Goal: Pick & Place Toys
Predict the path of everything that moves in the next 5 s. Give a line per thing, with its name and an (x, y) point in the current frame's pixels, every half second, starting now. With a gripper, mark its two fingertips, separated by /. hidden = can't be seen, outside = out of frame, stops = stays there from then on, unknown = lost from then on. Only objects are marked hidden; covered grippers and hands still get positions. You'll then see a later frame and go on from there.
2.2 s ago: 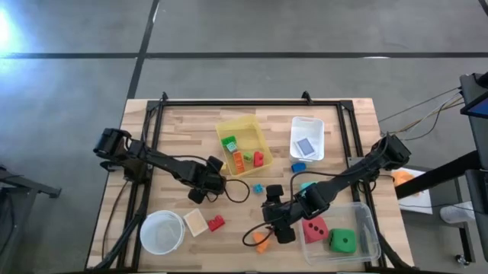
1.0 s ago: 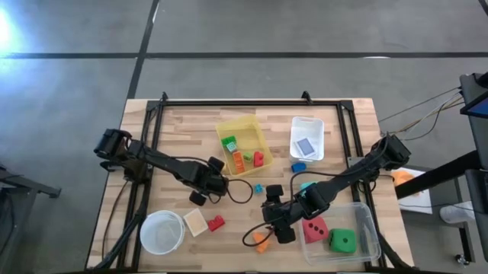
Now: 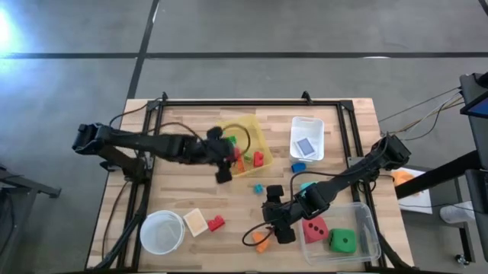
robot's left gripper: (236, 151)/(238, 159) (236, 131)/(240, 138) (232, 123)/(237, 129) (232, 128)/(236, 134) (232, 133)/(236, 138) (231, 137)/(234, 143) (231, 138)/(234, 144) (229, 138)/(235, 149) (228, 136)/(235, 149) (224, 137)/(232, 150) (218, 156)/(226, 170)

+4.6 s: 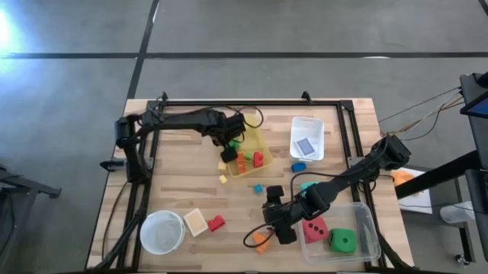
small yellow toy brick: (223, 179) hidden hidden hidden hidden hidden hidden hidden hidden (232, 161) hidden
robot's left gripper: (222, 139)/(229, 153) (217, 161)/(225, 176) (219, 169)/(225, 185) (221, 171)/(227, 186) (221, 173)/(227, 188) (222, 176)/(226, 186) (223, 178)/(226, 185) (221, 184)/(223, 189) (220, 185)/(222, 191) (231, 162)/(233, 168) (225, 142)/(228, 148)

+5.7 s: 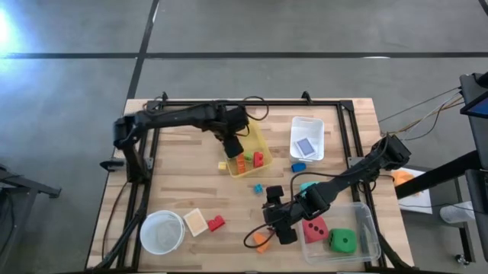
robot's left gripper: (229, 136)/(232, 142) (231, 138)/(234, 144) (228, 142)/(231, 147) (227, 143)/(230, 148) (226, 144)/(230, 150) (225, 142)/(231, 152) (224, 141)/(231, 152) (226, 135)/(233, 146) (222, 144)/(228, 158) (218, 160)/(223, 173) (216, 157)/(223, 170)

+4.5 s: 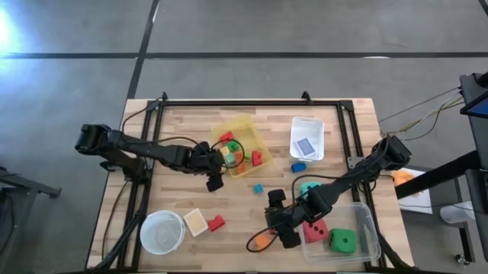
small yellow toy brick: (222, 166) (222, 166) hidden hidden hidden (223, 168) hidden hidden hidden (225, 156) hidden
robot's left gripper: (218, 160)/(223, 173) (216, 157)/(223, 170) (216, 153)/(224, 165) (218, 150)/(227, 162) (222, 160)/(226, 174) (222, 161)/(223, 175) (222, 165)/(223, 179) (222, 171)/(223, 178) (218, 171)/(219, 177) (223, 161)/(226, 166) (225, 148)/(228, 154)

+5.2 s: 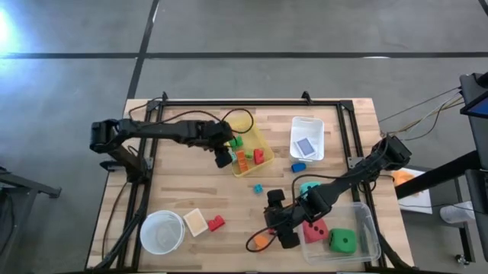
robot's left gripper: (224, 144)/(227, 150) (224, 135)/(227, 140) (224, 131)/(227, 136) (229, 132)/(233, 136) (223, 139)/(226, 144) (225, 141)/(228, 146) (224, 142)/(228, 148) (221, 139)/(229, 153) (220, 137)/(229, 151) (219, 146)/(225, 163) (207, 188)/(203, 210)

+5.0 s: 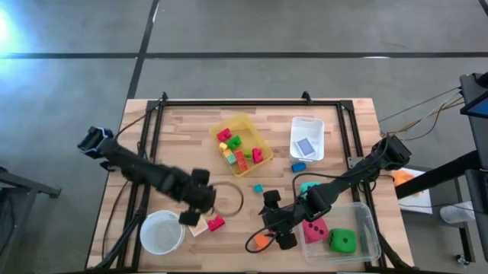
red toy brick: (216, 223) (216, 223) (216, 223) (216, 223) (216, 223) (216, 223) (216, 223) hidden hidden hidden (217, 212)
robot's left gripper: (207, 188)/(203, 210) (212, 207)/(202, 228) (209, 214)/(198, 233) (212, 211)/(204, 231) (216, 215)/(217, 236) (217, 207)/(222, 228) (215, 207)/(220, 227) (216, 210)/(219, 224) (220, 216)/(221, 221) (220, 217)/(220, 217) (219, 199)/(220, 200)

